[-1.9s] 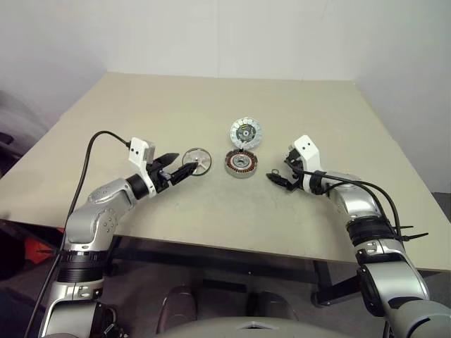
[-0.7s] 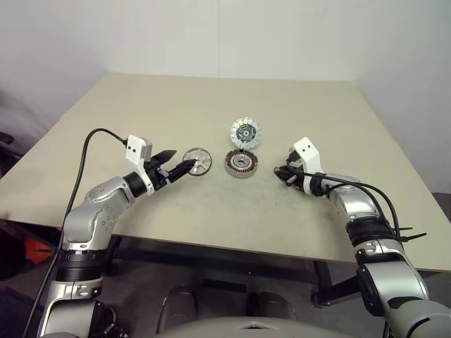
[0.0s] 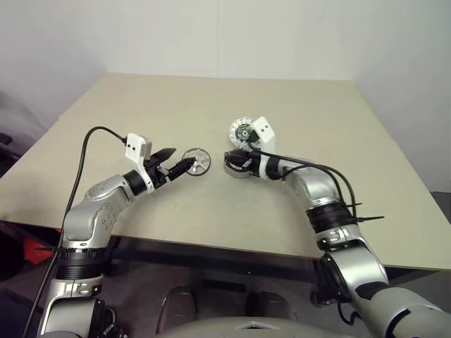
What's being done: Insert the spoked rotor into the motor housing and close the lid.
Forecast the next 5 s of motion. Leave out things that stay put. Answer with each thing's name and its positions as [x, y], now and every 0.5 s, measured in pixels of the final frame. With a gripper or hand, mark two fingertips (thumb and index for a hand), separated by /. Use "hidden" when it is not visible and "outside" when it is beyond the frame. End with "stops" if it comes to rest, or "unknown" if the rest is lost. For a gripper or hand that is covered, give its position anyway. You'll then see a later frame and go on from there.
small metal ring: [227, 156] [232, 159] [236, 161] [237, 161] hidden [237, 161] stops
left gripper: [176, 149]/[196, 158] [172, 149]/[192, 158] [172, 149]/[192, 158] [172, 149]/[192, 158] [171, 151]/[191, 160] [171, 150]/[191, 159] [170, 155]/[189, 163] [172, 166]/[179, 168] [183, 170]/[186, 173] [190, 162]/[192, 165] [193, 158]/[195, 163]
right gripper: [225, 158]/[226, 154] [230, 161]/[232, 157] [235, 162]/[236, 158] [235, 163]/[236, 159] [231, 163]/[237, 152] [232, 160]/[237, 151] [231, 150]/[235, 145] [243, 144]/[246, 140] [248, 143]/[251, 140] [250, 142]/[253, 138] [252, 141]/[254, 137]
human hand: outside outside outside outside outside [426, 168]/[429, 176] [402, 146]/[405, 154] [383, 127]/[387, 134] [366, 90]/[365, 99] [343, 85]/[350, 92] [340, 87]/[348, 94]

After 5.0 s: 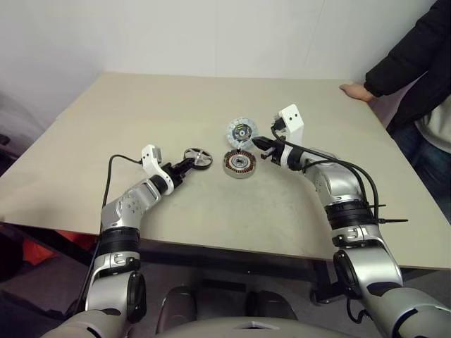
spoked metal rotor: [198, 158] [202, 157] [212, 150] [237, 147] [239, 152] [242, 156] [244, 157] [242, 160] stops
left gripper: [193, 158]/[195, 163] [192, 160]/[193, 163] [201, 155]/[202, 158] [225, 151]/[227, 155] [231, 154]/[230, 158] [232, 159]/[232, 163] [233, 157]/[233, 162] [226, 160]/[225, 168] [213, 161]/[211, 166] [200, 156]/[200, 159] [200, 153]/[200, 156]
right gripper: [252, 141]/[254, 137] [254, 139]/[257, 136] [261, 137]/[264, 134] [283, 135]/[286, 132] [284, 135]/[287, 132] [285, 134]/[288, 132] [284, 134]/[286, 131] [280, 133]/[283, 130] [250, 151]/[253, 148] [240, 158]/[242, 155] [243, 157]/[245, 152]

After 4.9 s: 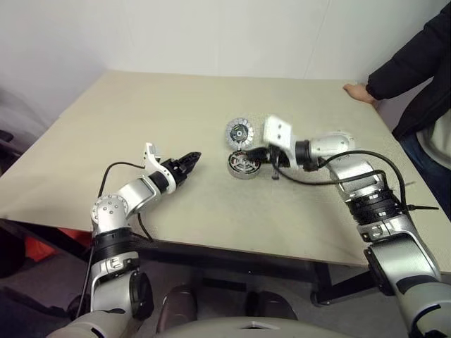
spoked metal rotor: [244, 162] [245, 162] [242, 162] [240, 161] [238, 158] [243, 164] [243, 174] [236, 175] [229, 171] [210, 165] [199, 165]
round motor housing with copper coils: [244, 164] [245, 164] [242, 164] [240, 164] [237, 161] [242, 167] [242, 178] [236, 179] [229, 174] [210, 168] [199, 168]
silver motor lid with circuit board: [240, 133] [241, 133] [239, 133] [237, 133] [238, 129] [255, 136] hidden hidden [259, 172] [240, 163] [229, 160]
left gripper: [200, 152]/[200, 155] [199, 157]/[199, 161] [197, 157]/[197, 160] [200, 158]/[200, 161] [204, 163]/[204, 166] [203, 168]/[204, 171] [199, 173]/[200, 176] stops
right gripper: [242, 155]/[245, 151] [247, 168]/[249, 156] [252, 178]/[249, 155] [250, 179]/[249, 154] [247, 175]/[245, 151] [246, 180]/[246, 154] [236, 185]/[237, 164] [220, 179]/[218, 167] [208, 169]/[209, 163] [207, 149]/[208, 145] [216, 135]/[217, 132]
human hand: [343, 87]/[351, 95] [345, 87]/[353, 95] [342, 87]/[350, 95] [336, 86]/[344, 94] [329, 85]/[337, 94] [334, 86]/[343, 94] [339, 88]/[347, 96] [336, 88]/[344, 96] [334, 86]/[342, 94] [336, 86]/[344, 94] [339, 86]/[346, 94]

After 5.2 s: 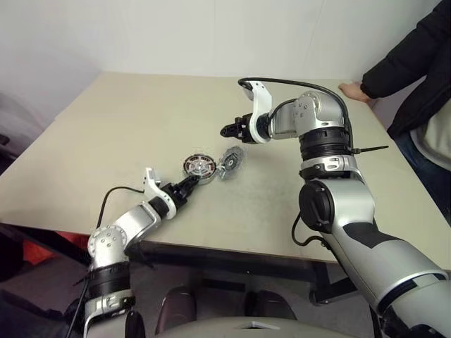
silver motor lid with circuit board: [231, 162] [227, 156] [226, 157] [228, 156] [209, 157] [198, 164] [198, 166] [198, 166] [197, 165] [195, 165] [194, 167]
left gripper: [199, 176]/[200, 179] [192, 201]/[193, 204] [133, 160]/[133, 163] [149, 160]/[149, 163] [149, 165]/[149, 168] [149, 167]/[150, 171] [147, 165]/[148, 169] [151, 160]/[151, 163] stops
right gripper: [220, 134]/[222, 130] [225, 132]/[227, 129] [266, 157]/[268, 154] [237, 163]/[238, 161] [216, 162]/[217, 159] [198, 165]/[199, 163] [191, 161]/[193, 158] [185, 149]/[190, 145] [183, 158]/[198, 146] [182, 161]/[201, 149] [182, 166]/[201, 152]

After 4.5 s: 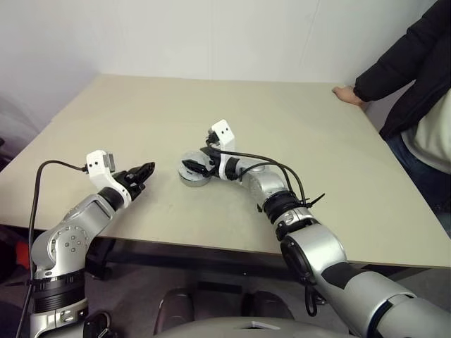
left gripper: [154, 162]/[154, 165] [152, 162]/[153, 165] [150, 161]/[151, 165] [147, 160]/[148, 164] [145, 159]/[146, 163] [144, 158]/[145, 162] [143, 158]/[144, 162] [142, 158]/[143, 162] [145, 158]/[146, 162] [149, 158]/[150, 161] [181, 155]/[182, 159]
right gripper: [182, 161]/[201, 149] [182, 166]/[201, 152] [182, 171]/[200, 155] [184, 171]/[201, 156] [185, 172]/[203, 156] [185, 172]/[202, 156] [185, 173]/[201, 157] stops

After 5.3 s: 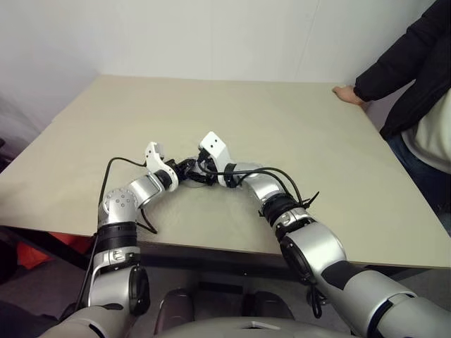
round motor housing with copper coils: [195, 173] [195, 174] [196, 175] [197, 175] [197, 175] [195, 176] [192, 176] [189, 174] [187, 173] [186, 168] [194, 153]
silver motor lid with circuit board: [195, 169] [195, 170] [196, 170] [197, 170] [197, 170] [195, 171] [192, 171] [189, 170] [187, 168] [186, 165] [194, 149]
left gripper: [194, 159]/[195, 162] [192, 160]/[193, 163] [190, 160]/[192, 164] [190, 161]/[192, 164] [192, 161]/[193, 164] [189, 162]/[190, 165] [185, 163]/[187, 166] [182, 163]/[183, 166] [179, 162]/[180, 165] [177, 160]/[179, 164] [169, 145]/[171, 148]
right gripper: [186, 174]/[199, 158] [186, 176]/[200, 159] [186, 178]/[201, 160] [198, 171]/[208, 158] [217, 158]/[220, 155] [208, 163]/[216, 165] [190, 168]/[205, 177] [186, 167]/[201, 176] [183, 165]/[198, 175] [184, 160]/[198, 171] [193, 144]/[205, 157]

